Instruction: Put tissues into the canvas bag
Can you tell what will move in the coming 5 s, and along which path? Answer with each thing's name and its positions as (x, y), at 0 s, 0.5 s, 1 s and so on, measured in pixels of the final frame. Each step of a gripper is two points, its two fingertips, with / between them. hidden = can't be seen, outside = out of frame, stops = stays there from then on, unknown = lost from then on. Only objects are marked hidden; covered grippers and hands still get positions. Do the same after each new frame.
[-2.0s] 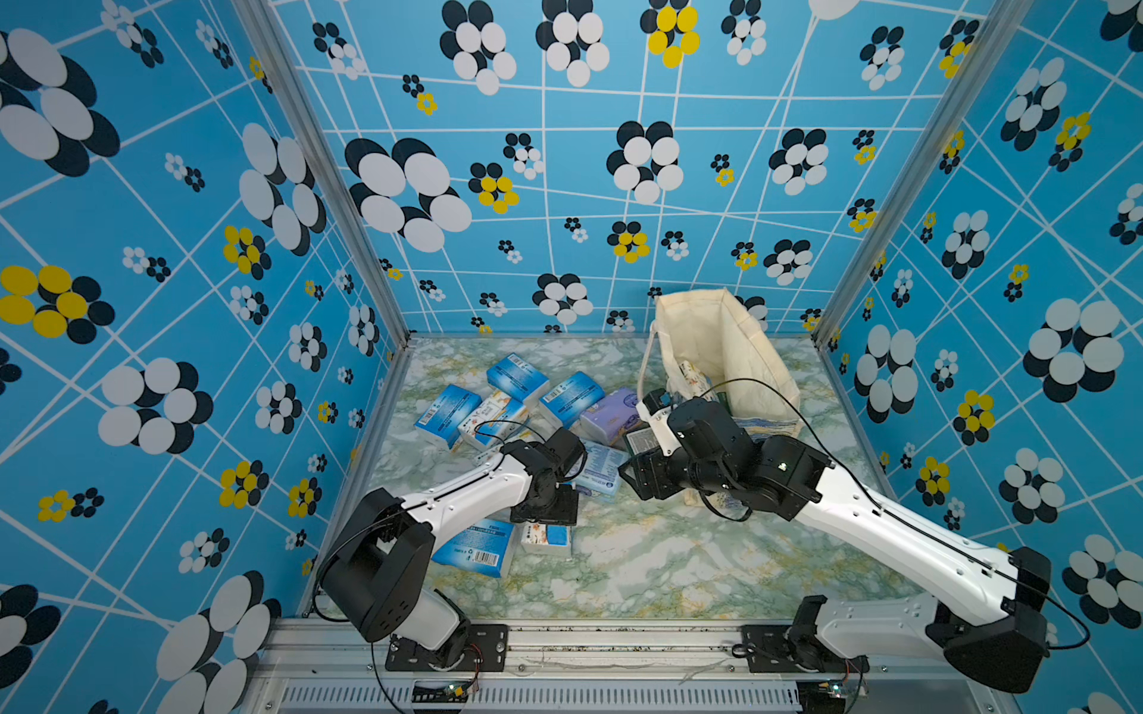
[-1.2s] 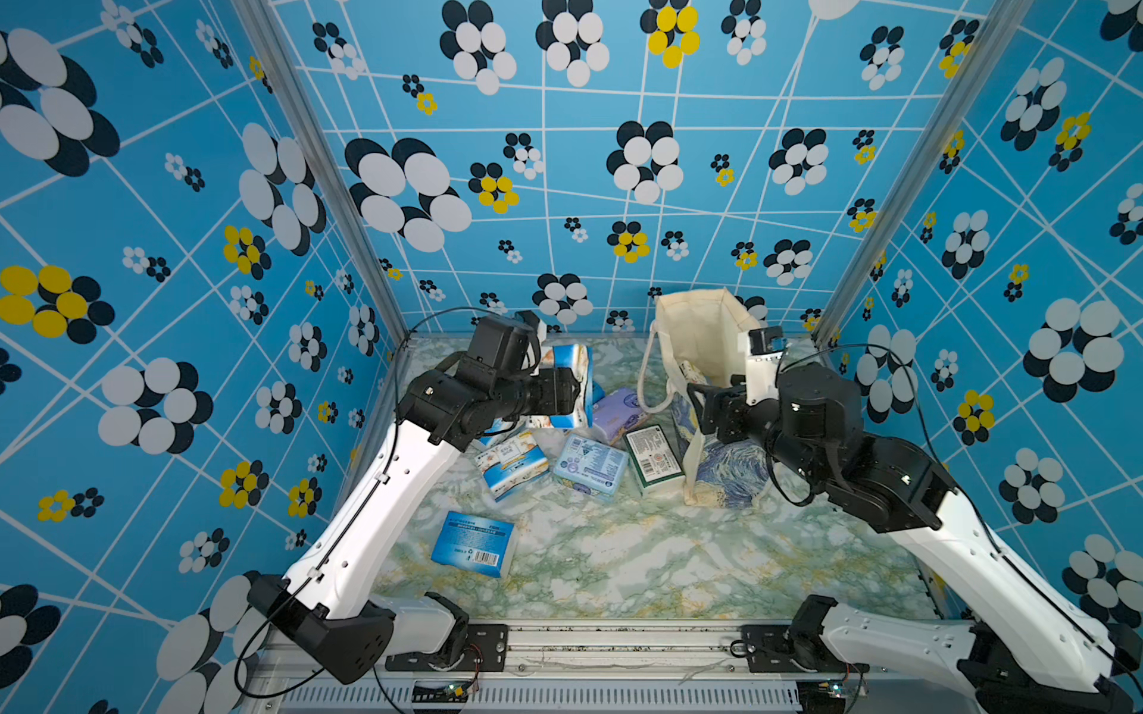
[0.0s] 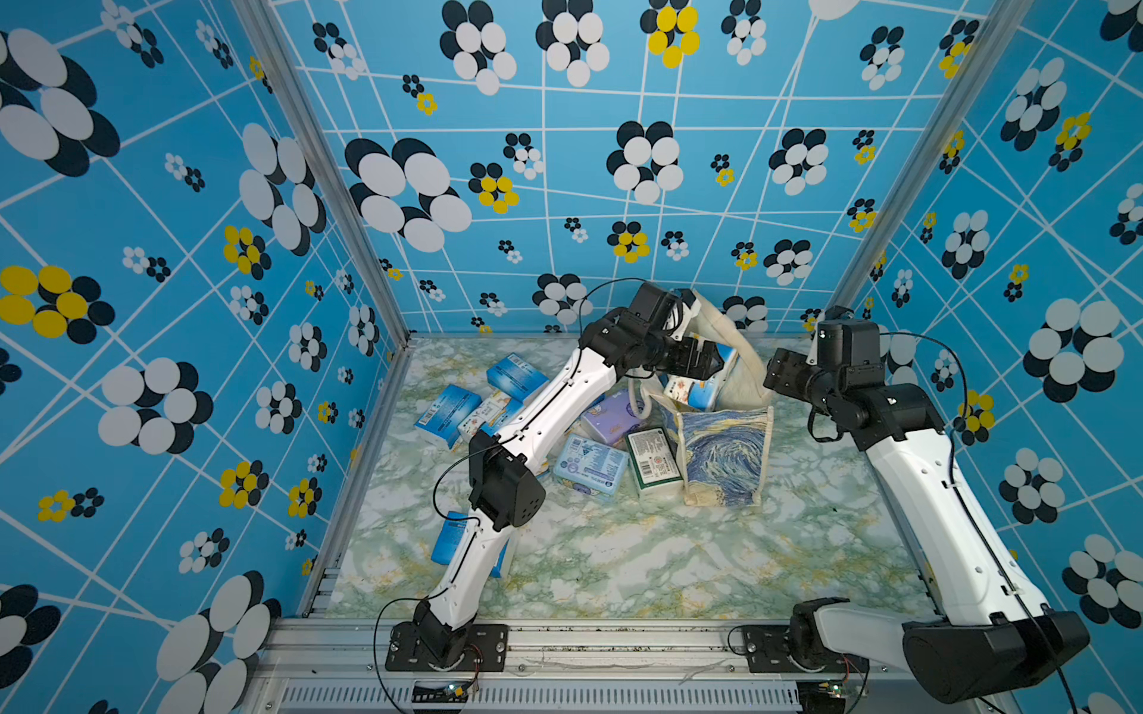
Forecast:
blue tissue pack with barcode: (473, 543) (473, 543) (473, 543) (473, 543) (473, 543) (473, 543) (473, 543) (473, 543) (477, 548) (511, 546) (555, 543)
robot's left gripper: (683, 359)/(723, 365) (665, 340)/(705, 351) (565, 381)/(603, 382) (477, 359)/(528, 353) (465, 366)/(515, 354) (454, 370)/(505, 357) (449, 372)/(500, 358) stops
robot's right gripper: (770, 364)/(812, 376) (749, 364)/(788, 376) (722, 355)/(759, 351) (596, 454)/(615, 420) (530, 530)/(544, 488) (509, 556)/(521, 509) (490, 547)/(506, 501) (460, 552)/(478, 505) (486, 556)/(500, 514) (521, 555)/(534, 516) (568, 559)/(585, 519)

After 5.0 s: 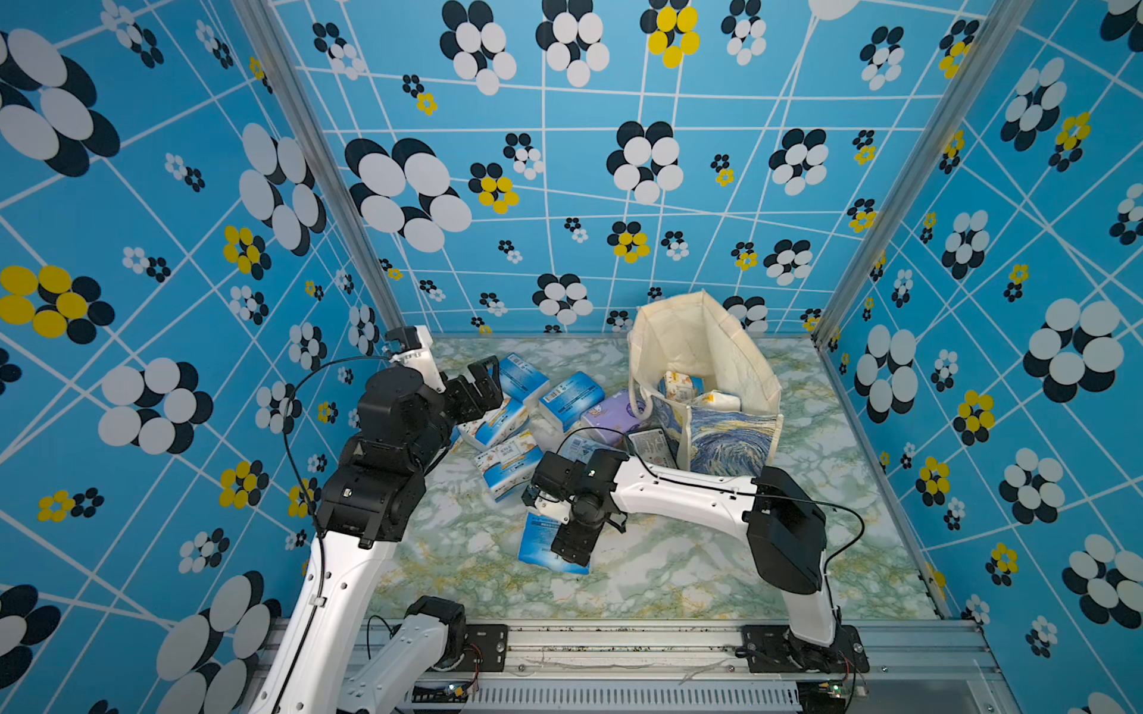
blue tissue pack with barcode: (555, 543) (555, 541) (555, 543) (554, 544) (557, 501) (604, 386) (665, 345) (714, 373) (712, 393) stops
robot's left gripper: (446, 375)/(496, 360) (451, 374)/(499, 359) (449, 374)/(497, 359) (449, 374)/(497, 359) (449, 375)/(497, 360) (457, 378)/(505, 364) (509, 384)/(554, 377) (537, 382)/(583, 383) (516, 395)/(562, 393) (505, 417)/(550, 413) (489, 457)/(533, 446)
robot's right gripper: (568, 559)/(585, 519) (551, 557)/(572, 514) (548, 556)/(570, 516) (547, 559)/(564, 527) (550, 522)/(560, 506) (592, 386)/(607, 374) (707, 315)/(728, 310) (714, 372)/(734, 367) (724, 371)/(751, 367) (711, 362)/(748, 359) (685, 370)/(720, 360)

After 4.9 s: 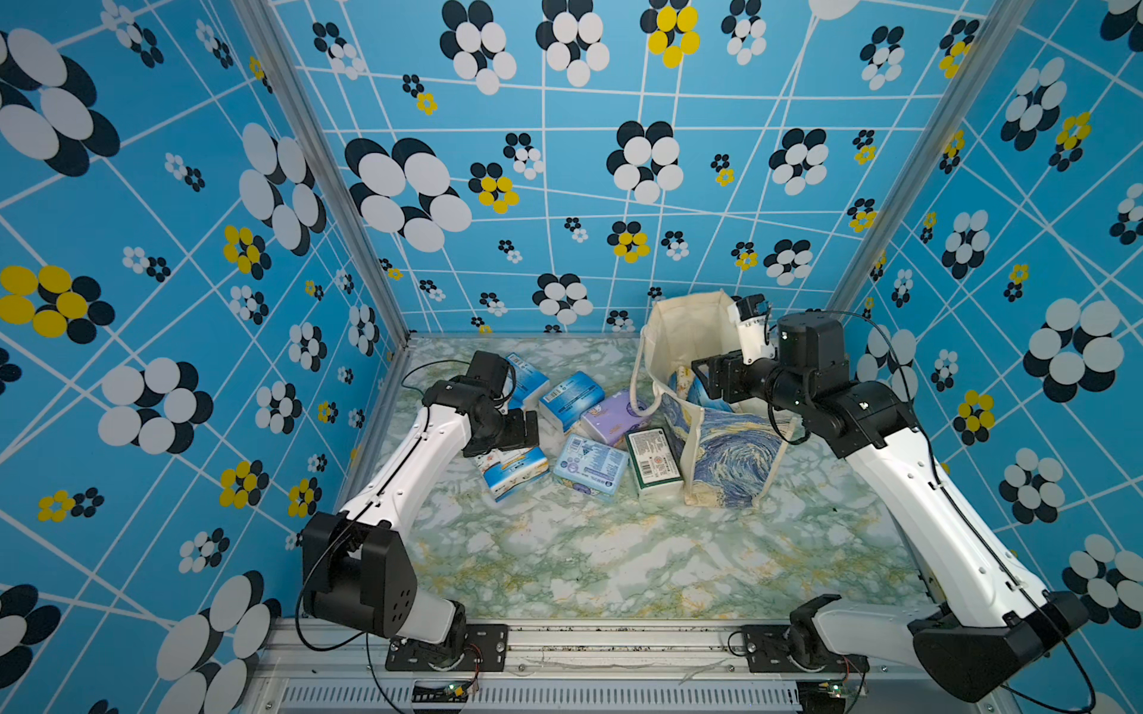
white, blue and orange tissue pack: (513, 466) (513, 466) (513, 466) (513, 466) (514, 466) (522, 460) (529, 454) stops
robot's left gripper: (491, 447)/(536, 439) (518, 441)/(550, 428) (595, 378)/(622, 372) (502, 447)/(537, 440) (485, 483)/(517, 466) (503, 484)/(534, 467) (538, 462)/(568, 448) (502, 444)/(545, 437) (508, 449)/(550, 446) stops
robot's right gripper: (693, 365)/(728, 357) (695, 375)/(733, 366) (712, 363)/(753, 358) (712, 372)/(753, 366) (712, 380)/(753, 374) stops

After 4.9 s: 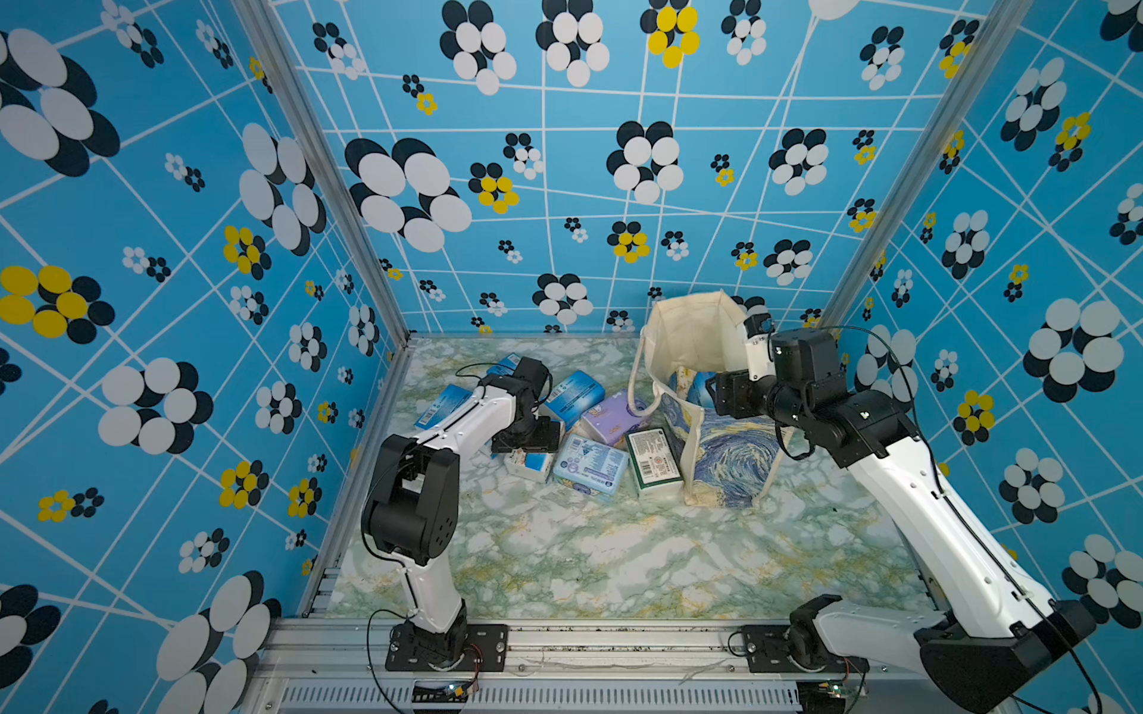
robot's right gripper: (707, 384)/(747, 378) (708, 383)/(748, 378) (707, 383)/(747, 378) (708, 383)/(748, 378) (708, 383)/(748, 377) (711, 381)/(751, 377) (688, 383)/(726, 377) (681, 386)/(718, 379) (685, 383)/(723, 377) stops

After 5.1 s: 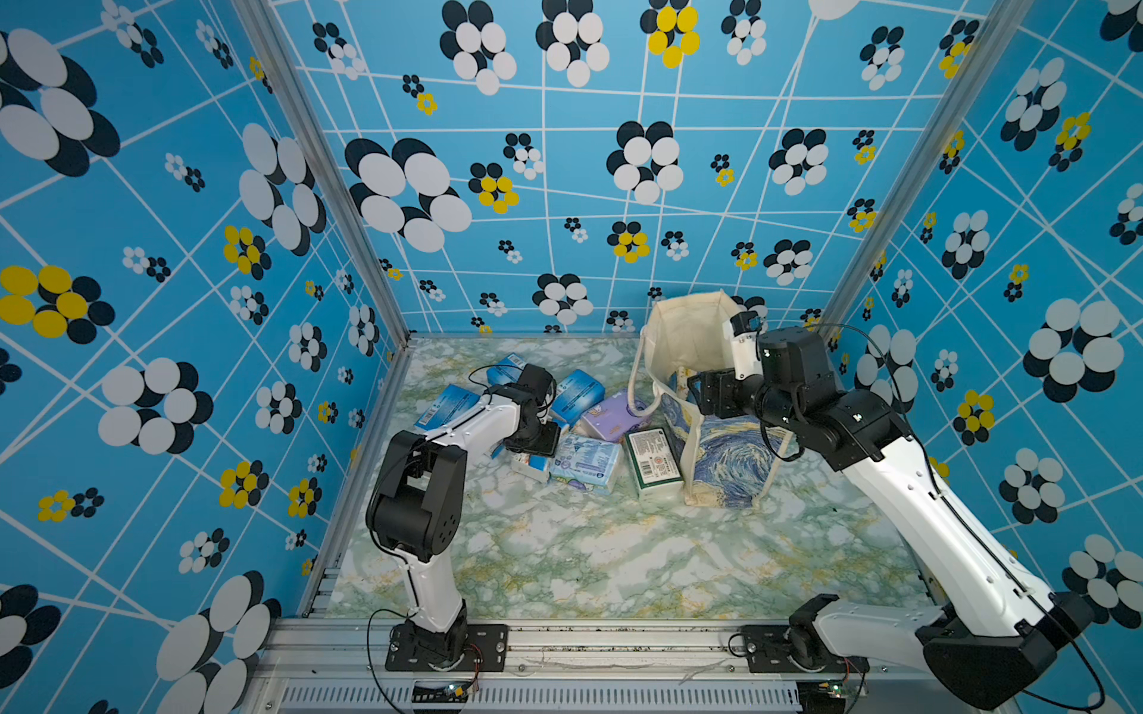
blue tissue pack with barcode: (716, 393) (716, 393) (716, 393) (716, 393) (713, 393) (711, 391) (711, 391) (708, 390) (692, 386) (669, 384) (655, 396)
white, blue and orange tissue pack: (538, 448) (554, 392) (609, 335) (670, 352) (680, 364) (684, 361) (684, 361) (684, 361) (671, 361) (644, 366) (625, 384)
pale blue tissue pack: (586, 461) (586, 464) (586, 464) (586, 464) (586, 464) (586, 464) (586, 464) (586, 464) (583, 466) (574, 476) (560, 494)
canvas bag with blue print: (716, 396) (716, 396) (716, 396) (716, 396) (716, 396) (716, 396) (716, 396) (715, 396) (704, 391) (683, 382) (671, 389)
purple tissue pack: (613, 416) (613, 416) (613, 416) (613, 416) (613, 416) (613, 416) (613, 416) (613, 416) (607, 418) (591, 426) (569, 440)
green and white tissue pack: (654, 459) (654, 459) (654, 459) (654, 459) (654, 459) (654, 459) (654, 459) (654, 459) (650, 460) (641, 466) (632, 479)
robot's left gripper: (529, 446)/(554, 451) (523, 403)/(550, 406) (621, 303)/(651, 305) (678, 346)/(714, 344) (663, 309)/(705, 315) (619, 342)/(650, 339) (639, 353)/(663, 350) (653, 357)/(654, 357) (642, 356)/(643, 356) (623, 367)/(623, 367) (610, 404)/(611, 404)
robot's right gripper: (689, 382)/(728, 376) (692, 379)/(731, 374) (713, 371)/(756, 366) (737, 367)/(782, 365) (737, 370)/(783, 368) (740, 369)/(785, 368) (754, 364)/(800, 365) (763, 354)/(803, 360) (753, 354)/(758, 355) (708, 321)/(712, 321) (686, 317)/(689, 317)

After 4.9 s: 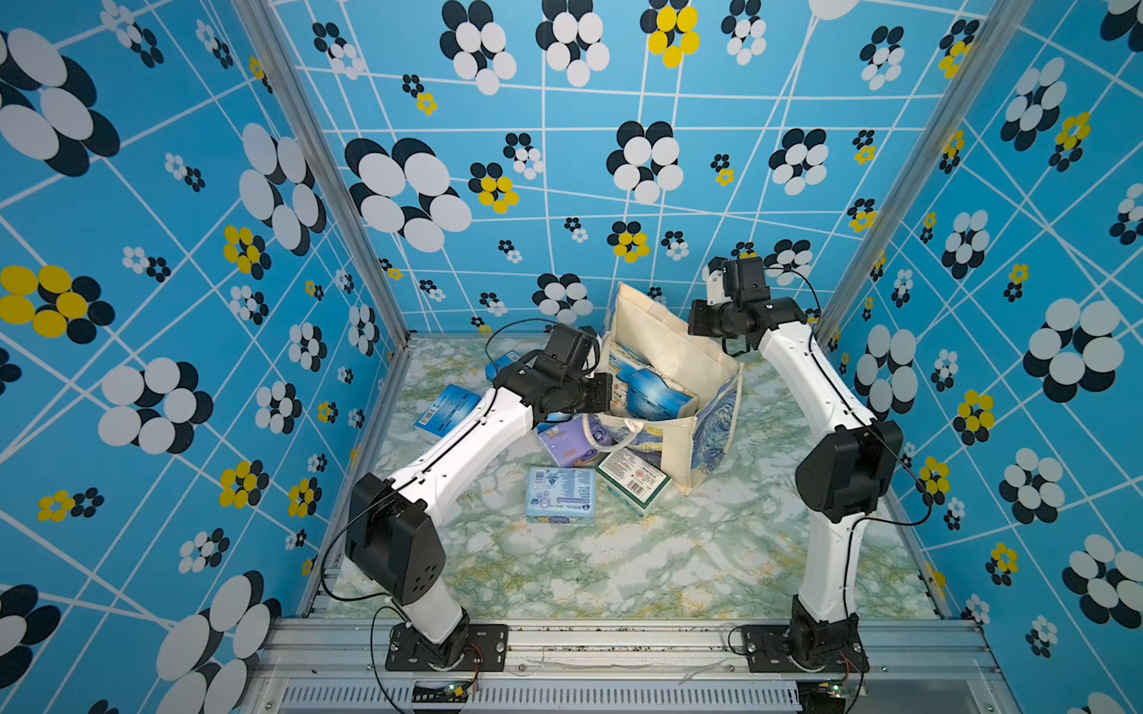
pale blue tissue pack: (561, 493) (557, 498) (557, 498) (557, 498) (557, 498) (557, 498) (557, 498) (556, 497) (553, 496) (537, 482) (543, 386)
robot's left gripper: (608, 397)/(609, 397) (615, 402)/(616, 402) (588, 379)/(621, 375) (506, 341)/(549, 328) (474, 364)/(514, 346) (469, 370)/(508, 352) (464, 373)/(502, 354) (463, 373)/(500, 353) (461, 373)/(498, 353) (455, 373)/(492, 353) (452, 380)/(489, 359)
robot's right gripper: (689, 319)/(692, 320) (673, 315)/(692, 315) (661, 369)/(688, 349) (581, 498)/(598, 453) (563, 539)/(574, 490) (568, 538)/(576, 488) (564, 534)/(569, 487) (563, 523)/(567, 490) (559, 506)/(560, 502) (548, 494)/(549, 490) (545, 417)/(547, 414)

